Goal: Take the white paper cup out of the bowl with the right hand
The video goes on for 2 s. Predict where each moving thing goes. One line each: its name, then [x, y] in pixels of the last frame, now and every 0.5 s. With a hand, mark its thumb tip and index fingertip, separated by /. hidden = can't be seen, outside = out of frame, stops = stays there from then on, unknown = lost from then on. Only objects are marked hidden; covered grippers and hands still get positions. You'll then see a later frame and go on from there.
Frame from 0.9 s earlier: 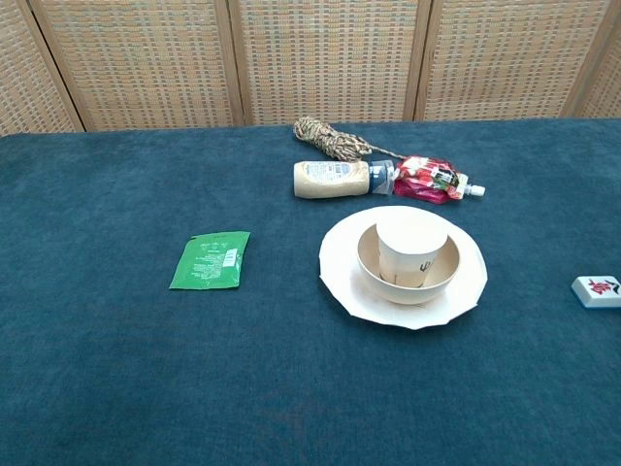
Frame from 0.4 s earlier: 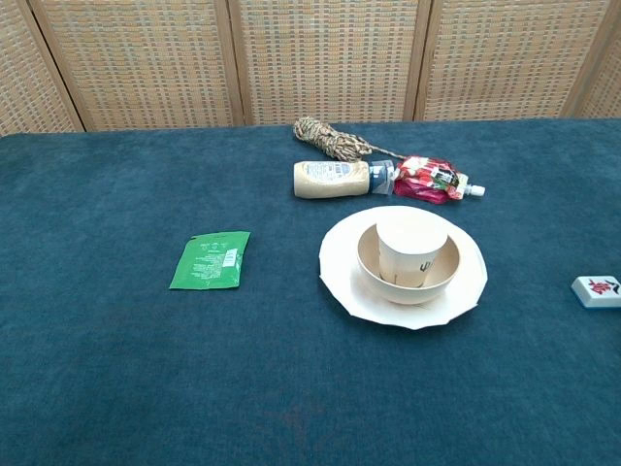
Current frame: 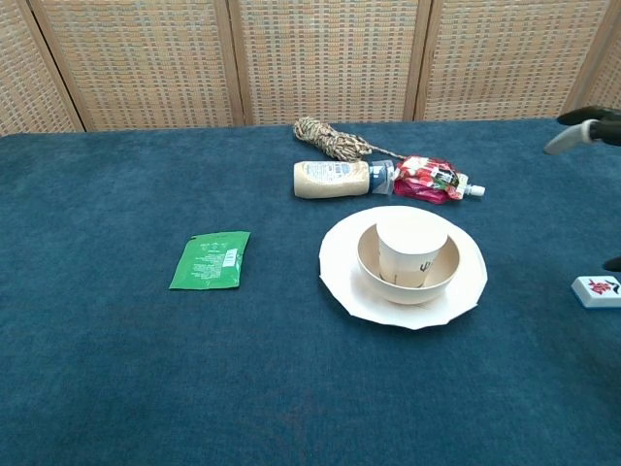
white paper cup: [410, 249] [410, 249] [410, 249] [405, 236] [489, 129]
robot hand: [604, 266]/[546, 150] [491, 264]/[437, 172] [436, 269]/[394, 196] [413, 254]/[397, 199] [497, 148]/[489, 85]

